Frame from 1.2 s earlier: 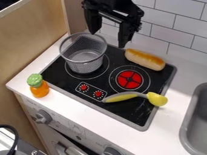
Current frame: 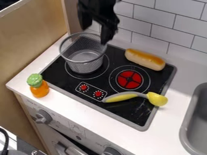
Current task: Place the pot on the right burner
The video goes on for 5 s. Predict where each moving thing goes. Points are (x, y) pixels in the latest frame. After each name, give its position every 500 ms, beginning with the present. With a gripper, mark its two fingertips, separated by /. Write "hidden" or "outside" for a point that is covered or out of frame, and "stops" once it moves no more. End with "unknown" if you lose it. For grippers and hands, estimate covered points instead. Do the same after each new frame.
metal mesh pot: (83, 53) (83, 53) (83, 53) (82, 55) (80, 57) (80, 56) (90, 43) (107, 50) (123, 57) (131, 60) (130, 63)
black robot gripper: (84, 29)/(104, 44) (88, 44)/(107, 58) (91, 52)/(109, 65) (91, 55)/(105, 64) (92, 58)/(100, 63) (96, 58)/(100, 60) (110, 47)/(115, 50) (127, 55)/(133, 59) (144, 63)/(148, 67) (150, 67)/(154, 70) (149, 69)/(152, 72)

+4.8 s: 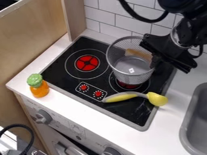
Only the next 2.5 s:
metal mesh pot: (132, 60) (129, 66) (129, 67) stops
black robot gripper: (151, 67)/(154, 70) (146, 72)/(151, 75) (141, 69)/(157, 77) (132, 60)/(159, 75) (107, 53)/(134, 67) (81, 49)/(103, 64)

